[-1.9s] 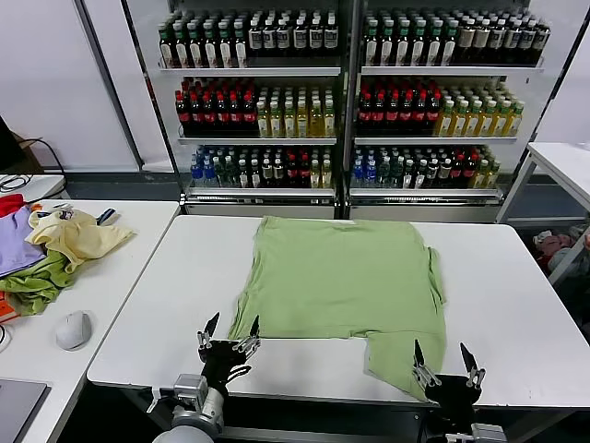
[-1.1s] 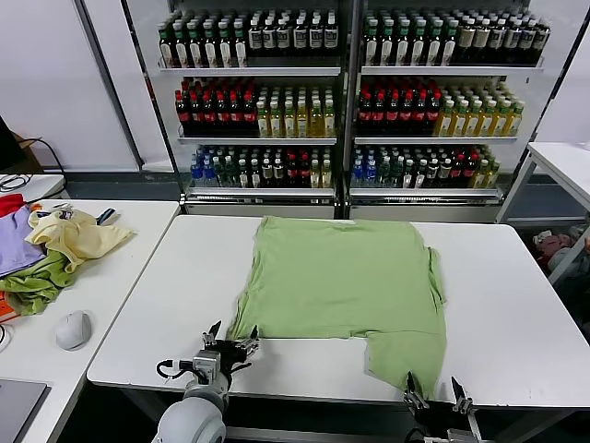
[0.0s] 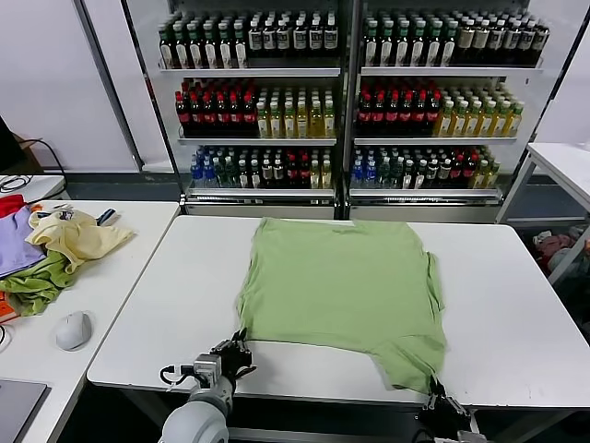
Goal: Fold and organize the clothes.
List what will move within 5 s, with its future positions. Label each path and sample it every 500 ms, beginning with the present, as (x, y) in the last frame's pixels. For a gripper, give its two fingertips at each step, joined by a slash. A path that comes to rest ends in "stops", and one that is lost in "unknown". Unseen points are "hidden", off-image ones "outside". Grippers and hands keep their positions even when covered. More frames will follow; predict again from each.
light green shirt: (346, 293) (343, 282) (342, 275) (342, 268) (341, 264) (341, 264) (341, 265) (340, 265) (340, 274) (339, 285) (335, 294)
robot's left gripper: (242, 337)/(244, 337) (242, 312)/(244, 313) (252, 290)/(254, 290) (256, 279)/(258, 279) (255, 276)/(258, 276) (238, 278)/(260, 283) (238, 286)/(266, 291) (248, 293)/(257, 295) (248, 303)/(250, 304) (239, 326)/(241, 327) (216, 321)/(233, 323)
robot's right gripper: (440, 365)/(437, 364) (455, 314)/(451, 314) (453, 275)/(450, 275) (438, 268)/(435, 268) (428, 275)/(423, 275) (452, 282)/(425, 281) (451, 297)/(418, 295) (437, 303)/(424, 303) (438, 310)/(434, 310) (443, 336)/(439, 336) (448, 326)/(423, 328)

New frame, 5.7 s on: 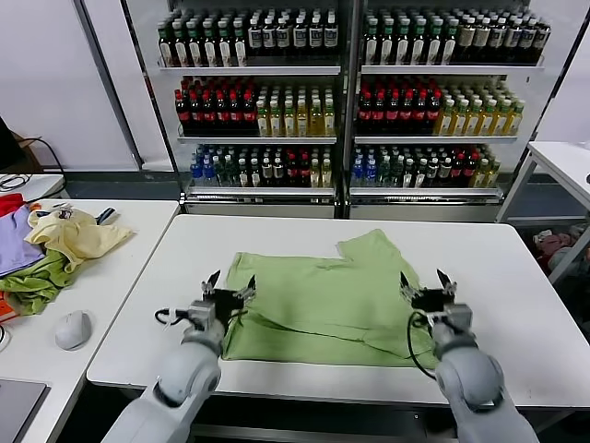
light green shirt: (330, 308) (329, 308) (329, 307) (328, 306) (324, 305) (326, 311) (327, 317) (328, 322) (324, 321) (320, 321) (299, 317)
robot's left gripper: (221, 271)/(255, 275) (227, 258)/(257, 261) (226, 259)/(254, 261) (237, 267)/(248, 267) (242, 261)/(243, 261) (241, 256)/(242, 256) (241, 282)/(243, 282) (235, 293)/(241, 293) (221, 302)/(247, 303) (217, 316)/(240, 315) (204, 307)/(208, 306)
robot's right gripper: (428, 262)/(394, 265) (412, 243)/(382, 245) (399, 244)/(373, 245) (387, 252)/(377, 253) (385, 253)/(383, 253) (395, 246)/(393, 246) (416, 276)/(413, 276) (420, 293)/(412, 293) (434, 300)/(403, 301) stops

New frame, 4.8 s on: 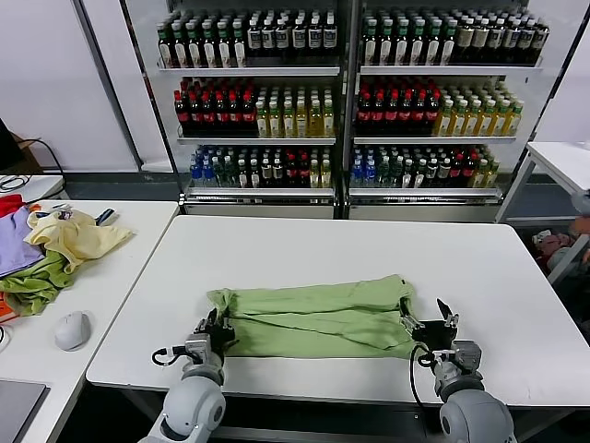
light green shirt: (317, 320) (260, 313) (261, 308) (291, 307) (297, 308) (302, 312) (302, 312) (302, 312) (275, 305) (255, 297) (289, 294)
robot's left gripper: (216, 313)/(226, 312) (165, 286)/(167, 285) (202, 261)/(204, 261) (285, 266)/(287, 265) (324, 278)/(336, 274) (289, 281)/(317, 273) (237, 298)/(269, 295) (250, 308)/(268, 307) (250, 305)/(252, 304) (197, 266)/(199, 265) (257, 250)/(259, 249)

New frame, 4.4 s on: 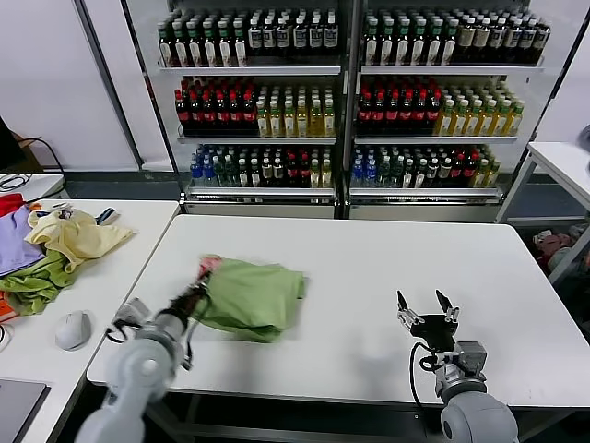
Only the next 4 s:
light green shirt: (248, 297) (282, 294) (316, 291) (346, 291) (356, 298) (356, 292) (359, 284) (363, 281) (364, 281)
robot's left gripper: (208, 276)/(210, 274) (234, 247)/(237, 246) (340, 260)/(342, 260) (383, 268)/(398, 270) (320, 258)/(354, 258) (238, 277)/(274, 273) (216, 295)/(253, 291) (212, 294)/(251, 291) (226, 292)/(266, 291)
robot's right gripper: (435, 293)/(397, 294) (437, 295)/(399, 296) (450, 295)/(411, 295) (453, 291)/(414, 291) (435, 289)/(399, 287) (407, 289)/(381, 288) (395, 276)/(387, 277) (410, 261)/(390, 263) (440, 275)/(402, 278)

